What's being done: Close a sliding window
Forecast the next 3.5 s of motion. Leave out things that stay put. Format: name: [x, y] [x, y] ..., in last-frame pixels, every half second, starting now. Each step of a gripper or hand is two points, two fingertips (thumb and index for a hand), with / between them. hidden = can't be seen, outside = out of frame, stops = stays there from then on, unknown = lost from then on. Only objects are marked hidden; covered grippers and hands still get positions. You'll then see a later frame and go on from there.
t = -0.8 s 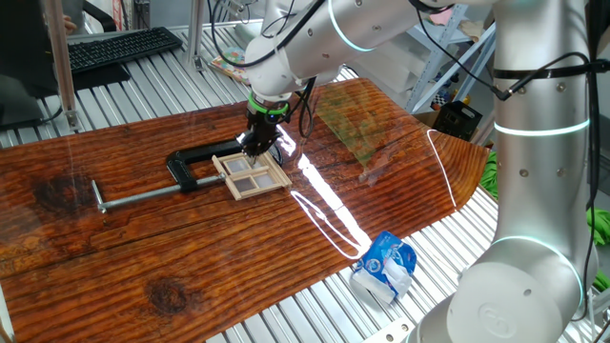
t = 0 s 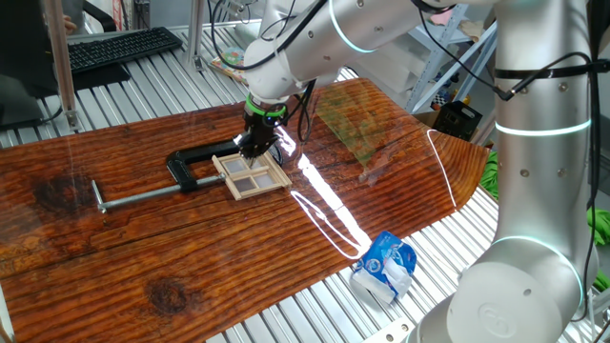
human hand: [71, 19]/[76, 27] [71, 19]/[76, 27] [71, 19]/[76, 27] [71, 19]/[76, 27] [77, 19]/[82, 27] [103, 21]/[110, 26] [129, 22]/[138, 25] [139, 23]/[150, 25]
gripper: [248, 165]/[248, 165] [246, 167]/[246, 167] [245, 168]/[245, 168] [246, 167]/[246, 167] [250, 161]/[250, 161] [256, 153]/[256, 153] [261, 148]/[261, 148] [264, 145]/[264, 145]

